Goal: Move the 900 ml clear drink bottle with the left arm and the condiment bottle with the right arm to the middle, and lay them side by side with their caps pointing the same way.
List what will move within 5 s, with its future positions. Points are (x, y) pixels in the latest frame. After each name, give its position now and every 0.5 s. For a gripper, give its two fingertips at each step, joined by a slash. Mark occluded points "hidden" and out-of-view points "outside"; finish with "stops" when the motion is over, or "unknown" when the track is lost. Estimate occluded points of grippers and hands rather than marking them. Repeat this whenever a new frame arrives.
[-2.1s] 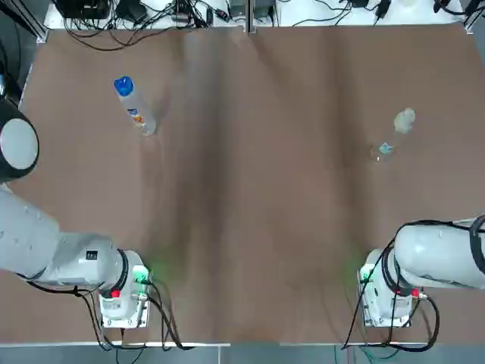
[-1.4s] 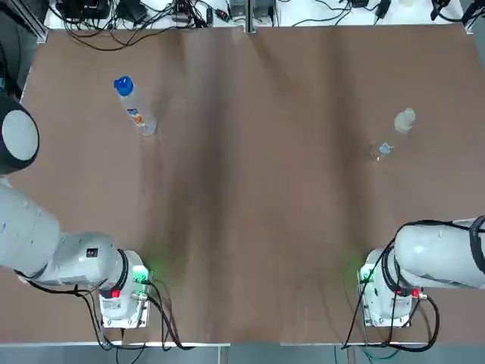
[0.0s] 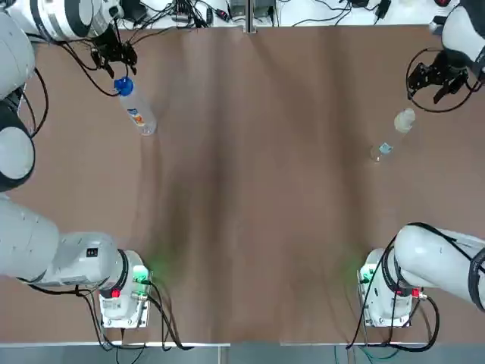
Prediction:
clear drink bottle with blue cap: (136, 106) (136, 106) (136, 106) (136, 106) (135, 106) (133, 105) (138, 96) (157, 83) (180, 87) (193, 89) (200, 92)
clear condiment bottle with white cap: (393, 136) (393, 136) (393, 136) (393, 136) (393, 137) (393, 137) (392, 131) (392, 115) (370, 101) (331, 92) (295, 91)
left gripper: (112, 77)/(135, 73) (112, 82)/(134, 79) (114, 85)/(135, 83) (115, 86)/(135, 84) (116, 85)/(134, 85) (113, 81)/(131, 83) (117, 73)/(136, 72) (133, 64)/(153, 54) (160, 71)/(175, 57) (177, 74)/(187, 58) (185, 77)/(194, 61)
right gripper: (410, 98)/(436, 102) (407, 101)/(432, 106) (405, 104)/(429, 109) (403, 109)/(425, 114) (401, 116)/(419, 120) (403, 118)/(415, 121) (403, 111)/(415, 114) (402, 95)/(415, 97) (377, 78)/(387, 85) (334, 67)/(343, 75) (297, 66)/(304, 75)

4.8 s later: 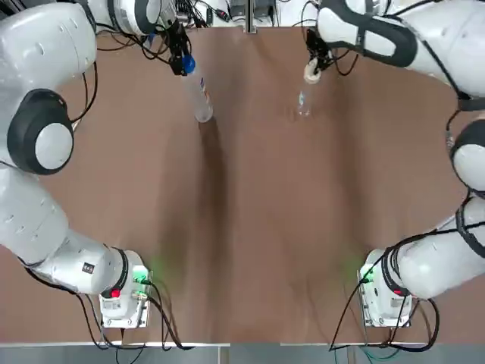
clear drink bottle with blue cap: (197, 89) (205, 95) (207, 97) stops
clear condiment bottle with white cap: (308, 89) (276, 94) (270, 102) (264, 110) (265, 108) (268, 104) (270, 101) stops
left gripper: (181, 75)/(190, 58) (192, 81)/(199, 64) (192, 83)/(200, 65) (193, 85)/(201, 65) (181, 74)/(196, 58) (166, 60)/(190, 50) (166, 50)/(193, 46) (179, 48)/(203, 53) (189, 57)/(211, 65) (193, 68)/(214, 74) (194, 74)/(214, 79)
right gripper: (310, 64)/(318, 73) (277, 68)/(283, 78) (270, 76)/(276, 86) (264, 84)/(270, 95) (265, 83)/(270, 94) (267, 79)/(273, 90) (269, 77)/(275, 88) (268, 72)/(279, 89) (267, 65)/(283, 85) (266, 64)/(285, 78) (263, 71)/(283, 74)

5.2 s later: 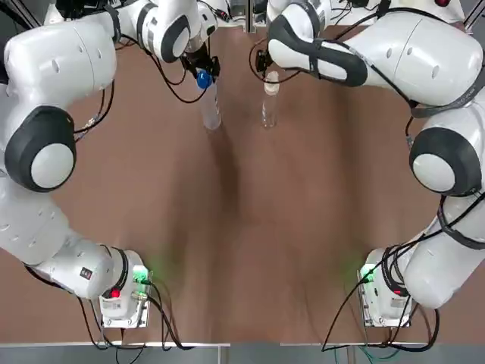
left gripper: (195, 77)/(214, 80) (195, 77)/(213, 80) (193, 76)/(210, 74) (190, 74)/(206, 66) (188, 75)/(203, 62) (190, 79)/(202, 65) (192, 80)/(203, 65) (192, 78)/(204, 63) (192, 77)/(204, 62) (191, 75)/(203, 58) (189, 70)/(202, 50)
right gripper: (262, 74)/(282, 73) (265, 79)/(279, 75) (269, 75)/(280, 76) (274, 68)/(283, 77) (274, 67)/(281, 81) (271, 74)/(278, 89) (269, 78)/(276, 92) (269, 78)/(274, 91) (271, 79)/(274, 89) (271, 79)/(276, 86) (270, 79)/(277, 79)

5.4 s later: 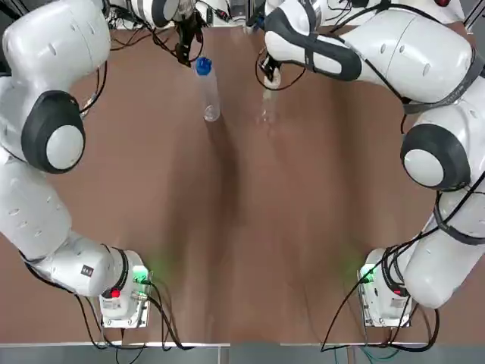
clear condiment bottle with white cap: (271, 95) (264, 98) (261, 105) (260, 102) (258, 97) stops
left gripper: (187, 66)/(202, 44) (139, 32)/(159, 18) outside outside outside outside outside outside outside outside outside
right gripper: (269, 80)/(278, 73) (261, 83)/(271, 78) (257, 91)/(268, 86) (256, 88)/(267, 83) (254, 82)/(265, 78) (255, 82)/(266, 78) (250, 82)/(271, 76) (267, 50)/(293, 42) (324, 14)/(351, 13) (378, 8)/(405, 10) (413, 12)/(444, 14)

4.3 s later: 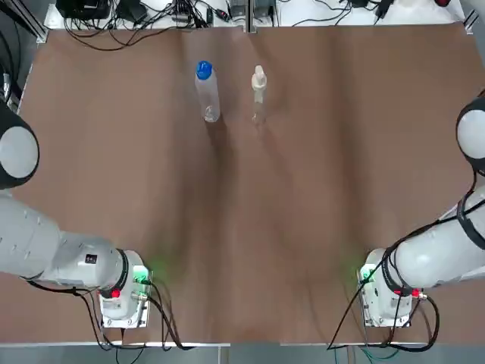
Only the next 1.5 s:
right gripper: (362, 6)/(386, 8) (402, 11)/(432, 13) (421, 13)/(452, 15) (424, 13)/(455, 15)

